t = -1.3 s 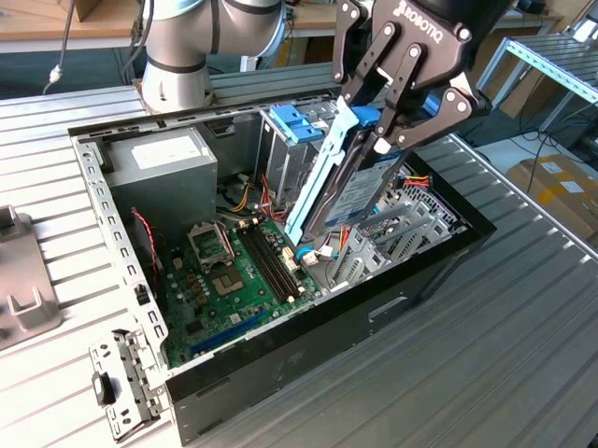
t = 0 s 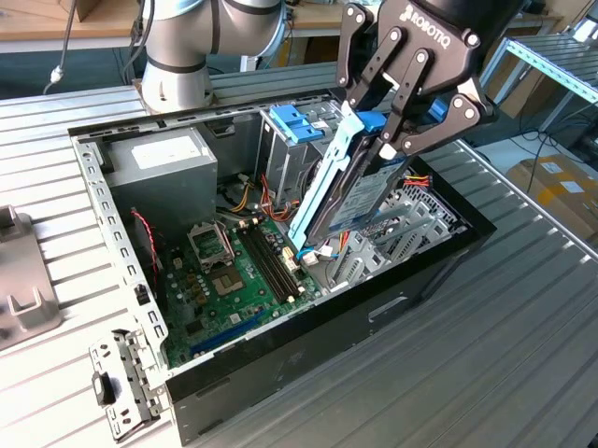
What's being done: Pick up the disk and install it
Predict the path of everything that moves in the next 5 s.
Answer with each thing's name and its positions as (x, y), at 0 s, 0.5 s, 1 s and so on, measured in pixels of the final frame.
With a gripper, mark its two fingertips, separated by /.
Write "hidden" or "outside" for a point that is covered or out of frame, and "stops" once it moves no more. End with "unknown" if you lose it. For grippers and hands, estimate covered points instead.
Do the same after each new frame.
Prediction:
hard disk in blue caddy: (366, 172) (368, 172) (371, 172) (373, 172) (375, 172) (377, 171) (380, 171) (383, 171) (386, 170) (390, 170) (394, 169)
gripper: (350, 149)/(370, 170) (350, 149)/(370, 170) (351, 149)/(371, 170) (355, 149)/(375, 170) (357, 149)/(377, 170) (362, 148)/(381, 169) (366, 148)/(385, 168) (366, 148)/(385, 168) (367, 147)/(387, 168) (371, 146)/(391, 166) (375, 145)/(394, 165)

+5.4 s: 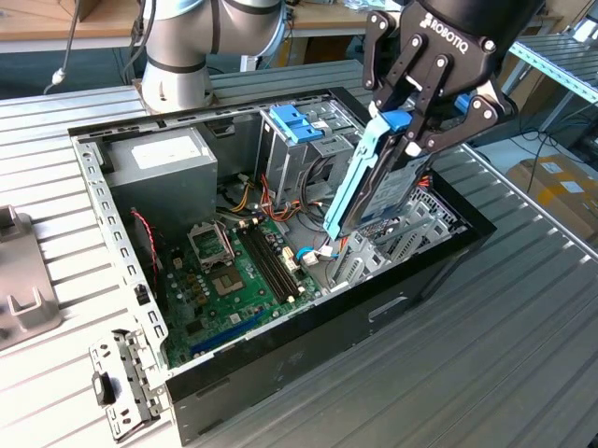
hard disk in blue caddy: (396, 168) (403, 166) (409, 165) (412, 165) (414, 165) (417, 165) (419, 166) (420, 167) stops
gripper: (378, 144)/(397, 164) (387, 142)/(405, 162) (393, 140)/(412, 160) (398, 139)/(417, 158) (400, 139)/(418, 158) (401, 139)/(420, 158) (403, 140)/(421, 158) (405, 141)/(423, 160) stops

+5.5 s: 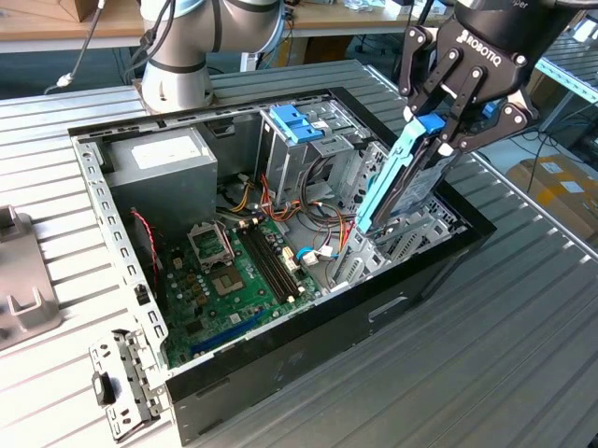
hard disk in blue caddy: (425, 170) (427, 170) (429, 170) (430, 170) (431, 171) (431, 175) (431, 176) (431, 177) (430, 179) (428, 182) (427, 185)
gripper: (410, 144)/(427, 162) (411, 144)/(429, 162) (413, 144)/(431, 162) (416, 143)/(433, 161) (415, 145)/(433, 163) (415, 148)/(433, 166) (416, 149)/(434, 167) (416, 151)/(433, 169) (416, 153)/(433, 171) (415, 156)/(432, 174) (413, 160)/(430, 177)

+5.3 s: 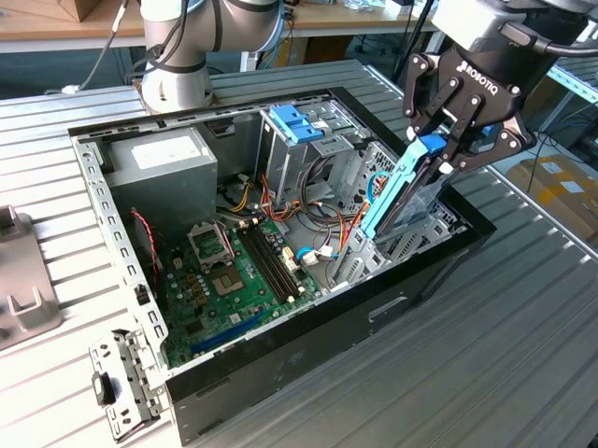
hard disk in blue caddy: (426, 187) (425, 189) (424, 191) (421, 193) (420, 196) (414, 202) (394, 228) (377, 249) stops
gripper: (412, 161)/(429, 179) (411, 164)/(428, 181) (410, 166)/(426, 183) (408, 169)/(425, 186) (407, 172)/(423, 189) (406, 174)/(422, 191) (403, 176)/(421, 196) (401, 175)/(422, 197) (404, 180)/(418, 195) (410, 188)/(410, 188) (410, 188)/(410, 189)

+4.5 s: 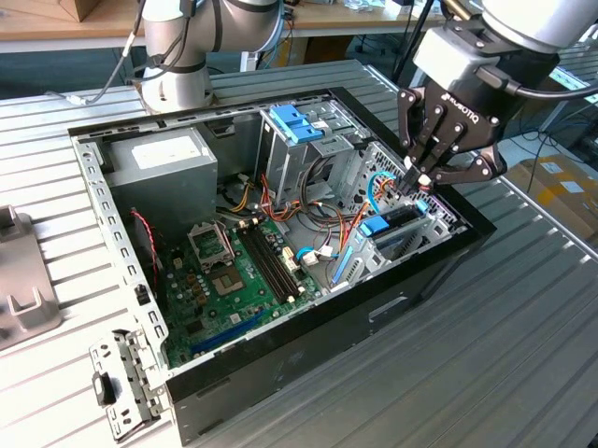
gripper: (410, 188)/(410, 188) (410, 188)/(410, 189) (410, 188)/(410, 189) (412, 188)/(412, 188) (415, 186)/(416, 187) (417, 186)/(418, 187) (417, 189)/(417, 189) (417, 190)/(417, 191) (418, 192)/(418, 192) stops

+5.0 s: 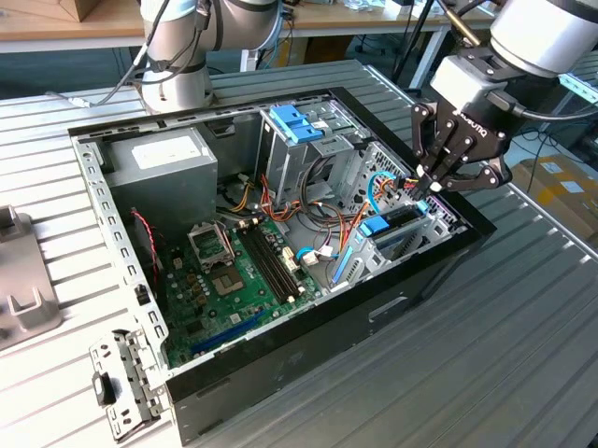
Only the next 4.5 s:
gripper: (421, 193)/(422, 193) (425, 192)/(425, 192) (428, 192)/(428, 192) (431, 191)/(431, 191) (434, 190)/(434, 190) (437, 189)/(437, 189) stops

